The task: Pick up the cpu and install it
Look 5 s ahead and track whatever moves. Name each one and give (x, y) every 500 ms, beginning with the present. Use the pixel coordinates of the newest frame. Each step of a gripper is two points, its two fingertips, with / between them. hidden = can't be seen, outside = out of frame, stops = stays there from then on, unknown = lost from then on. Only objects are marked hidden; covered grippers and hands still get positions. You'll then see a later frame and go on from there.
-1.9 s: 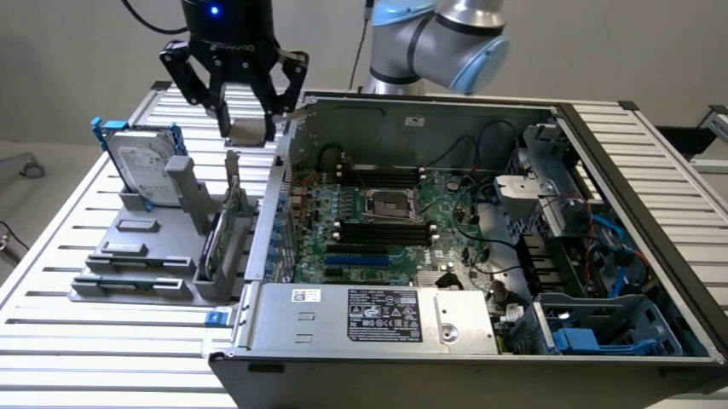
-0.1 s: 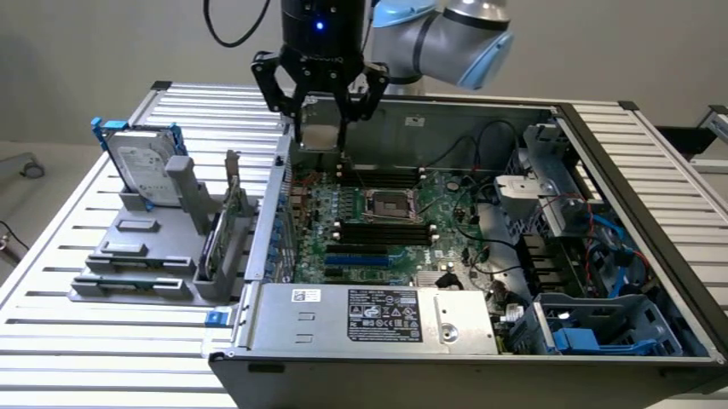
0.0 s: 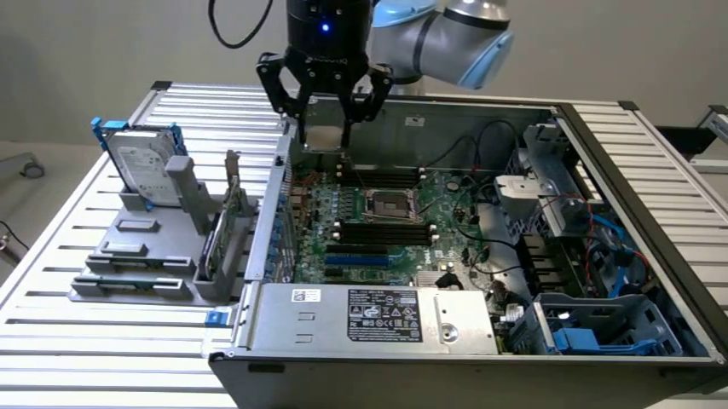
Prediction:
silver square CPU: (324, 139) (343, 140) (360, 141) (375, 142) (383, 142) (391, 142) (391, 146) (392, 150) (394, 153) stops
gripper: (344, 145)/(308, 142) (362, 147)/(327, 145) (379, 148)/(345, 146) (393, 148)/(360, 145) (402, 146)/(371, 144) (406, 147)/(375, 145) (406, 151)/(376, 148) (407, 154)/(377, 152) (408, 158)/(378, 156) stops

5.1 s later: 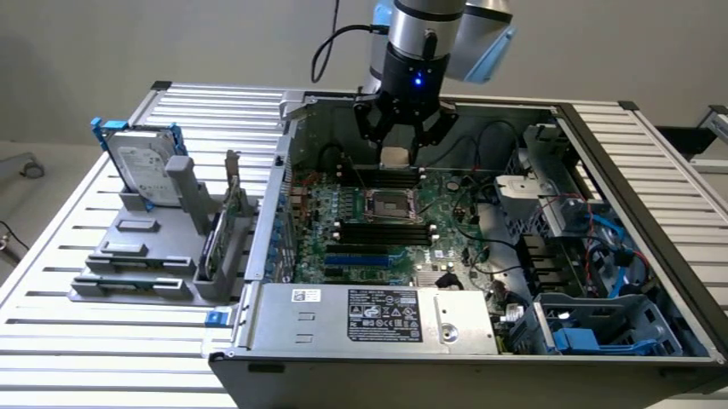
gripper: (409, 161)/(379, 159) (409, 161)/(379, 159) (409, 161)/(379, 159) (409, 162)/(380, 159) (409, 164)/(380, 159) (409, 165)/(381, 159) (409, 167)/(381, 159) (409, 170)/(382, 161) (409, 173)/(383, 162) (408, 177)/(384, 164) (408, 180)/(384, 166)

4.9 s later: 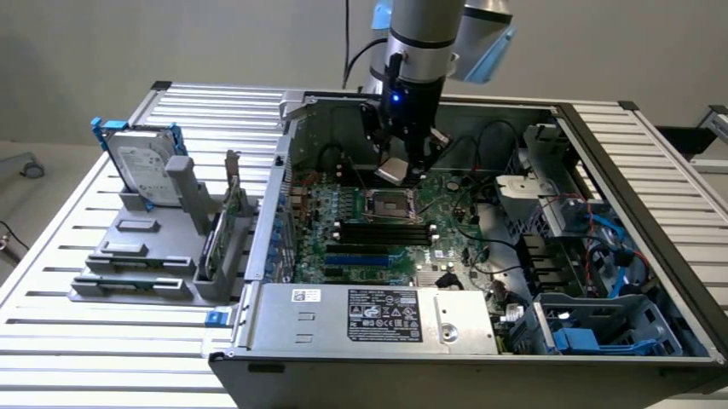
silver square CPU: (394, 170) (394, 173) (394, 175) (394, 177) (394, 179) (394, 181) (394, 182) (394, 184) stops
gripper: (408, 179)/(384, 166) (407, 182)/(385, 168) (406, 186)/(386, 170) (406, 189)/(388, 172) (405, 191)/(389, 173) (404, 193)/(390, 174) (402, 195)/(390, 175) (401, 196)/(391, 177) (400, 198)/(393, 178) stops

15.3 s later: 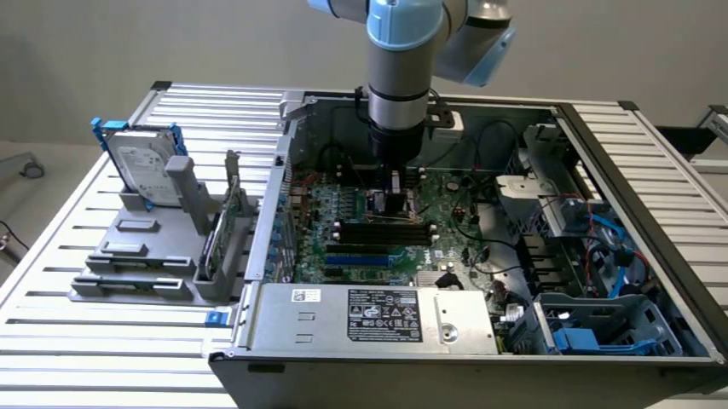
gripper: (392, 216)/(390, 195) (392, 216)/(390, 196) (392, 216)/(390, 196) (392, 216)/(390, 196) (392, 217)/(390, 195) (392, 217)/(390, 194) (392, 216)/(390, 192) (393, 212)/(390, 189) (392, 208)/(390, 186) (389, 202)/(388, 188) (383, 194)/(383, 192)

